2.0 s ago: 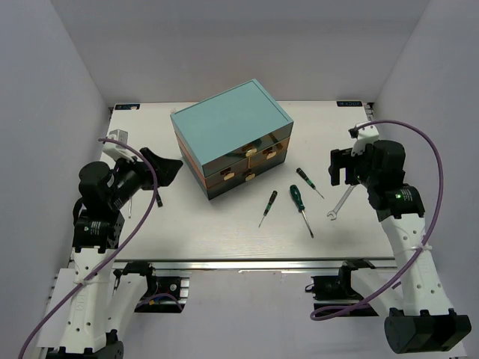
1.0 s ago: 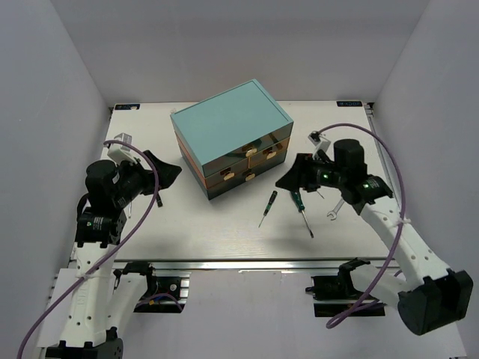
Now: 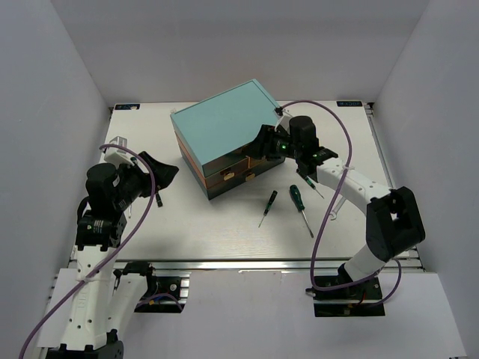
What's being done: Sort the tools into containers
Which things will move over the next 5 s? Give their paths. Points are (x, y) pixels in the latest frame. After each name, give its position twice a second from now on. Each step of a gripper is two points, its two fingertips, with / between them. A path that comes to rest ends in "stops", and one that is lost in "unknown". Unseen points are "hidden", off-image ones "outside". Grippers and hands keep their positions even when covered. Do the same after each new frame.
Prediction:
wide clear drawer: (237, 136) (240, 141) (252, 156) (257, 163) stops
long green screwdriver: (132, 187) (132, 187) (132, 187) hidden (132, 187) (132, 187) (132, 187) (136, 185) (139, 189) (145, 184) (153, 169)
robot's left gripper: (160, 175)/(176, 168) (161, 173)/(177, 166) (163, 174)/(178, 167) (155, 174)/(167, 166) (129, 163)/(143, 157) (128, 166)/(142, 163) (125, 168)/(139, 166) (130, 171)/(136, 169) (134, 179)/(140, 177) (131, 162)/(137, 159) (145, 151)/(151, 151)
robot's right gripper: (242, 151)/(252, 152) (248, 155)/(255, 156) (265, 179)/(272, 178) (264, 189)/(279, 181) (276, 204)/(288, 188) (279, 213)/(289, 196) (281, 211)/(293, 194) (283, 207)/(295, 191) stops

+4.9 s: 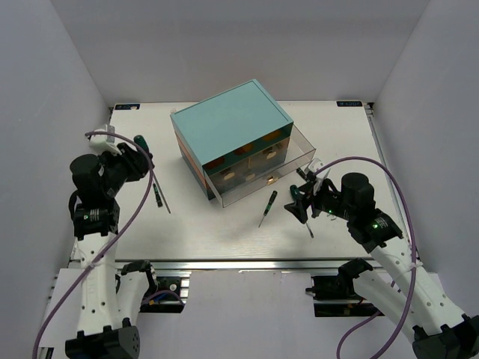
long green screwdriver: (153, 173) (166, 146) (229, 137) (243, 141) (252, 156) (256, 170) (262, 182) stops
large green flathead screwdriver: (302, 210) (302, 210) (302, 210) (302, 210) (302, 210) (302, 210) (302, 210) (302, 210) (307, 208) (314, 204) (314, 177)
robot's left gripper: (144, 154)/(150, 154) (149, 123)/(155, 125) (230, 114)/(235, 117) (248, 118)/(254, 122) (259, 149)/(263, 155) (248, 147)/(258, 156) (208, 148)/(220, 153) (189, 162)/(201, 164) (186, 167)/(198, 169) (183, 172)/(194, 172) (171, 175)/(189, 172)
robot's right gripper: (285, 205)/(298, 189) (285, 205)/(298, 188) (288, 206)/(301, 190) (290, 209)/(305, 193) (291, 206)/(309, 195) (294, 210)/(312, 209) (295, 210)/(311, 211) (295, 202)/(304, 202) (305, 202)/(310, 203) (308, 192)/(312, 194) (315, 168)/(319, 170)

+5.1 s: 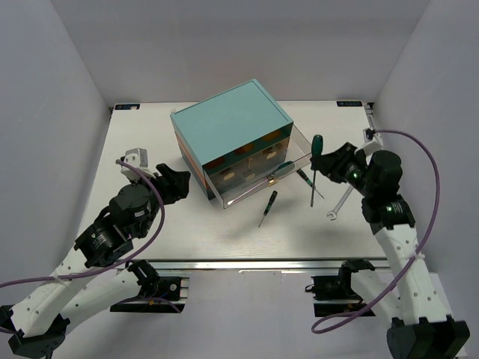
large green flathead screwdriver: (314, 169) (280, 149) (267, 135) (271, 132) (273, 159) (273, 166) stops
robot's left gripper: (170, 175)/(188, 172) (169, 177)/(186, 173) (171, 179)/(188, 175) (169, 179)/(185, 175) (173, 178)/(191, 174) (183, 180)/(184, 179) stops
robot's right gripper: (312, 158)/(315, 160) (277, 133)/(280, 136) (259, 122)/(263, 122) (258, 130)/(260, 123) (264, 160)/(263, 139) (275, 141)/(275, 141) (284, 184)/(284, 184) (284, 190)/(284, 190) (285, 191)/(285, 191) (286, 190)/(286, 190) (286, 196)/(286, 196)

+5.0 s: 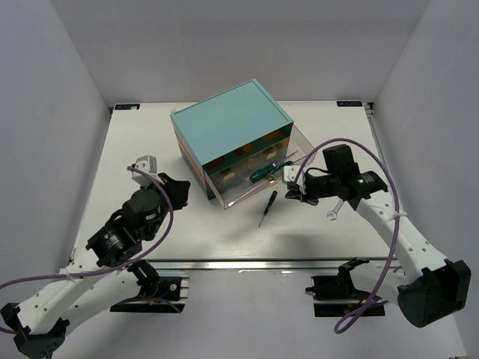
wide clear drawer: (257, 165) (249, 153) (240, 140) (237, 136) stops
small clear drawer: (220, 165) (220, 165) (220, 165) (220, 165) (220, 165) (220, 165) (219, 164) (217, 162) (223, 171) (232, 183) (232, 183)
long green screwdriver: (262, 182) (254, 170) (244, 157) (242, 155) hidden hidden hidden hidden hidden hidden hidden
large green flathead screwdriver: (273, 167) (264, 157) (253, 147) hidden hidden hidden hidden hidden hidden hidden hidden
robot's left gripper: (186, 182)/(188, 182) (187, 184)/(198, 182) (202, 180)/(207, 179) (227, 186)/(232, 186) (207, 186)/(218, 184) (171, 204)/(183, 198) (169, 205)/(181, 199) (170, 204)/(183, 198) (168, 203)/(182, 195) (166, 201)/(185, 194) (157, 188)/(175, 180)
robot's right gripper: (285, 196)/(285, 196) (272, 174)/(272, 174) (260, 152)/(260, 152) (264, 164)/(270, 154) (252, 200)/(265, 190) (224, 187)/(239, 184) (218, 172)/(231, 172) (219, 171)/(226, 170) (229, 184)/(237, 183) (239, 194)/(248, 193) (249, 203)/(257, 201)

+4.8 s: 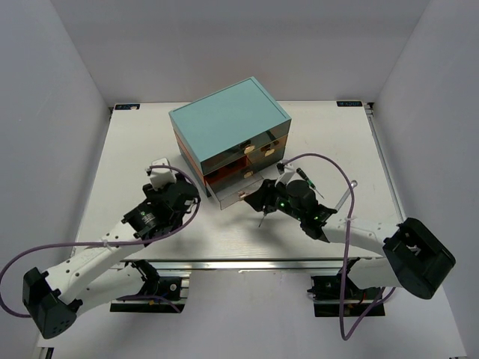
small clear drawer: (232, 183) (232, 183) (232, 183) (231, 182) (235, 187) (239, 192) stops
small black-green screwdriver: hidden hidden hidden hidden hidden hidden (156, 191) (156, 191) (157, 191) (159, 182) (176, 171)
robot's left gripper: (164, 195)/(183, 188) (160, 186)/(179, 179) (160, 187)/(179, 180) (159, 191)/(178, 184) (160, 193)/(179, 186) (160, 189)/(179, 183) (151, 187)/(170, 181) (150, 196)/(166, 191) (156, 191)/(158, 191) (160, 187)/(161, 187) (178, 172)/(179, 172)
robot's right gripper: (245, 197)/(252, 196) (246, 204)/(257, 201) (239, 200)/(250, 198) (236, 195)/(243, 193) (244, 203)/(251, 201) (247, 209)/(257, 206) (257, 213)/(265, 207) (276, 206)/(280, 202) (281, 194)/(286, 190) (291, 178)/(296, 173) (294, 179)/(294, 179)

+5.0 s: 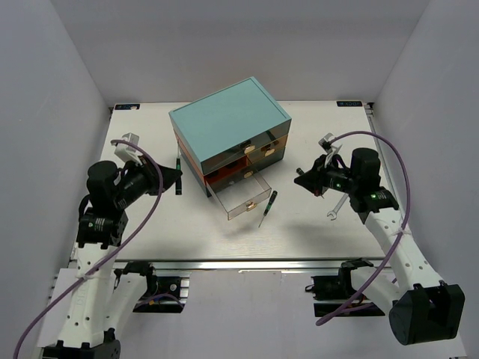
small black-green screwdriver: (178, 171) (215, 174) (230, 178) (238, 184) (246, 189) stops
small black-green screwdriver: (310, 182) (310, 182) (310, 182) (310, 182) (311, 182) (318, 186) (261, 160) (235, 186) (236, 191) stops
robot's left gripper: (180, 172)/(181, 171) (235, 182)/(236, 182) (229, 177)/(233, 178) (225, 162)/(231, 163) (194, 185)/(206, 184) (197, 183)/(210, 183) (192, 175)/(204, 176) (181, 180)/(193, 180) (204, 179)/(206, 180) (217, 178)/(224, 180) (209, 176)/(216, 177)
robot's right gripper: (295, 179)/(295, 179) (304, 179)/(304, 179) (305, 183)/(319, 175) (305, 180)/(317, 172) (303, 176)/(309, 172) (310, 179)/(312, 178) (246, 165)/(246, 161) (225, 186)/(225, 182) (236, 171)/(237, 166) (291, 188)/(292, 188) (278, 193)/(286, 195)

